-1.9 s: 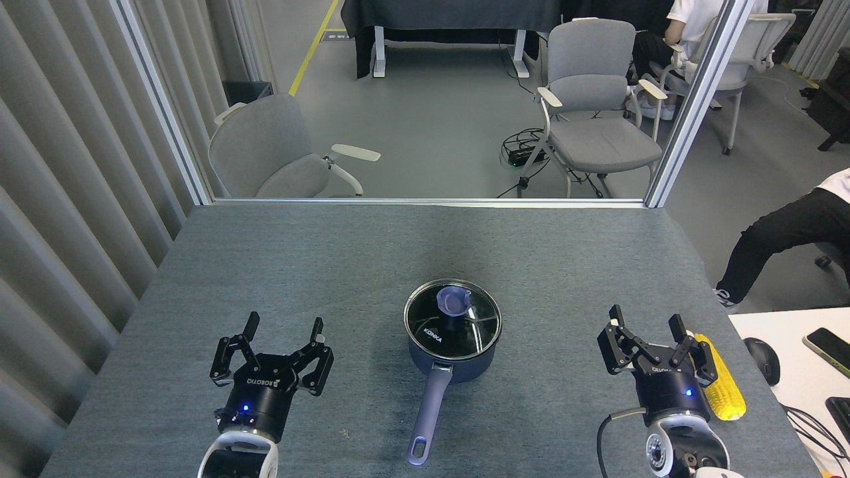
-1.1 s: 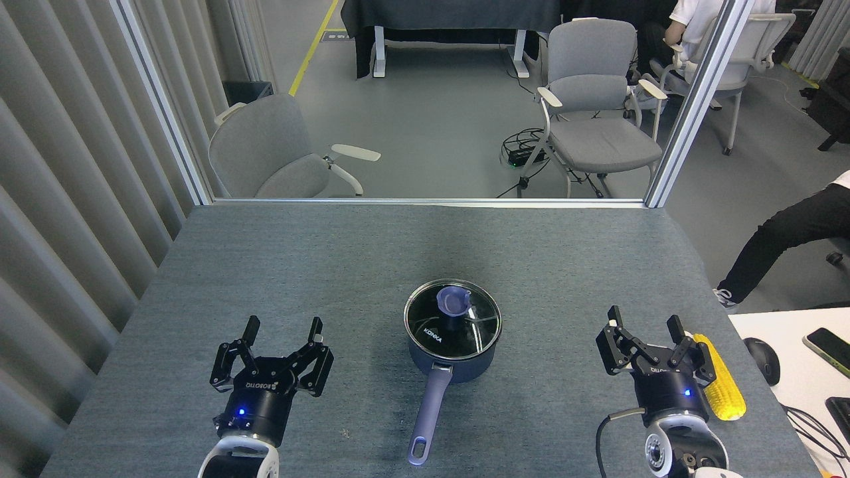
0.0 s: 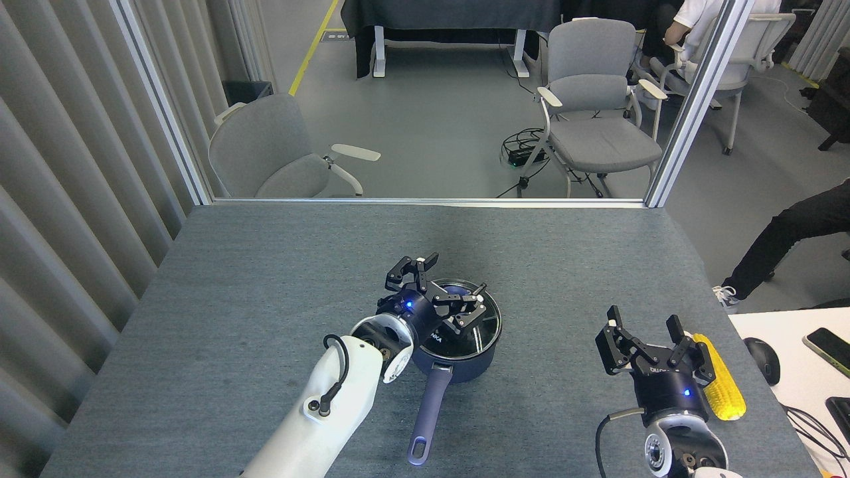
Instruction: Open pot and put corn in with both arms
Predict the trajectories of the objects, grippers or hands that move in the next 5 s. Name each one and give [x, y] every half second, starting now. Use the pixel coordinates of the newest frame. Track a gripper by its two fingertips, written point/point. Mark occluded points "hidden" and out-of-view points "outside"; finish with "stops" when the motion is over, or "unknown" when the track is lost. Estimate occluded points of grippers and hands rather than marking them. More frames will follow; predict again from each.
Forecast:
glass lid with blue knob: [453, 319] [453, 319] [453, 319] [453, 319] [453, 319] [436, 290] [292, 311] [197, 360] [171, 375] stops
robot's left gripper: [442, 255]/[485, 283] [444, 274]/[485, 302] [443, 286]/[483, 313] [440, 289]/[474, 310] [450, 292]/[469, 304] [441, 268]/[460, 279] [272, 277]/[292, 286] [175, 336]/[198, 339] [149, 361]/[182, 362] [135, 359]/[188, 360] [136, 306]/[192, 311]
robot's right gripper: [673, 319]/[617, 311] [673, 320]/[617, 311] [673, 319]/[618, 311] [673, 320]/[617, 312] [671, 322]/[616, 314] [670, 322]/[615, 314] [672, 321]/[616, 313] [673, 325]/[618, 317] [675, 328]/[620, 320] [677, 328]/[621, 321] [683, 332]/[627, 325]

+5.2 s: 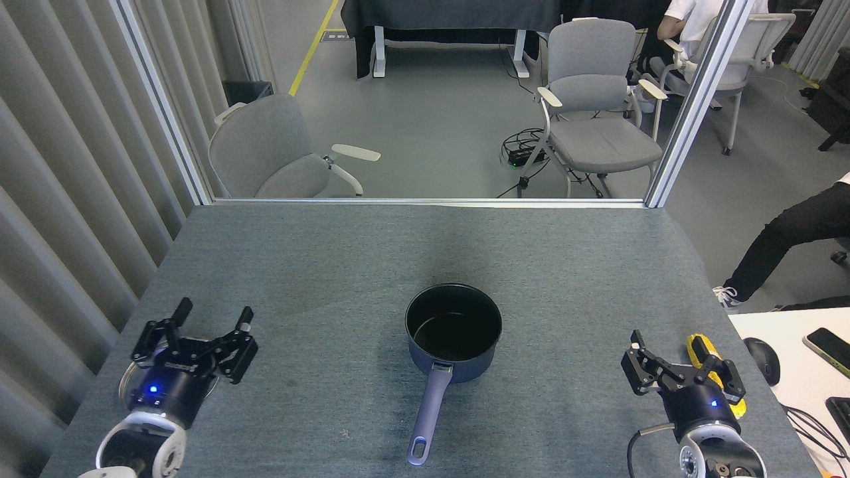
yellow corn cob: [717, 377] [717, 377] [715, 377] [715, 377] [712, 373] [670, 332] [577, 285] [498, 288] [472, 301] [465, 306] [459, 303]
robot's left gripper: [195, 297]/[249, 306] [262, 306]/[313, 313] [248, 320]/[297, 321] [246, 316]/[296, 318] [246, 315]/[295, 317] [245, 314]/[295, 316] [245, 318]/[295, 320] stops
robot's right gripper: [697, 341]/[641, 336] [742, 370]/[685, 364] [756, 367]/[701, 361] [742, 373]/[690, 372] [720, 377]/[707, 377] [687, 335]/[685, 335] [582, 276]/[582, 276] [492, 293]/[491, 293] [479, 307]/[476, 307] [473, 311]/[467, 311] [489, 303]/[440, 307]

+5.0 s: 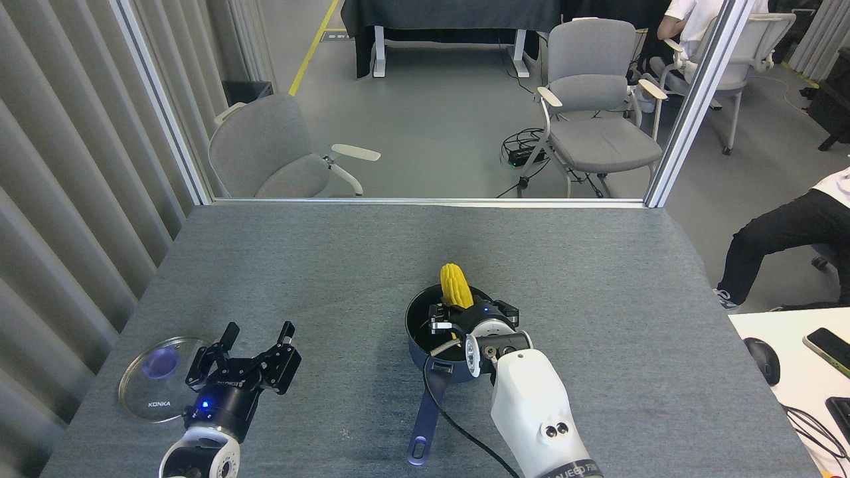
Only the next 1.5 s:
yellow corn cob: [458, 303] [452, 326] stops
robot's right gripper: [489, 303]/[440, 307] [487, 303]/[439, 307] [551, 237]/[499, 236] [640, 314]/[584, 308]

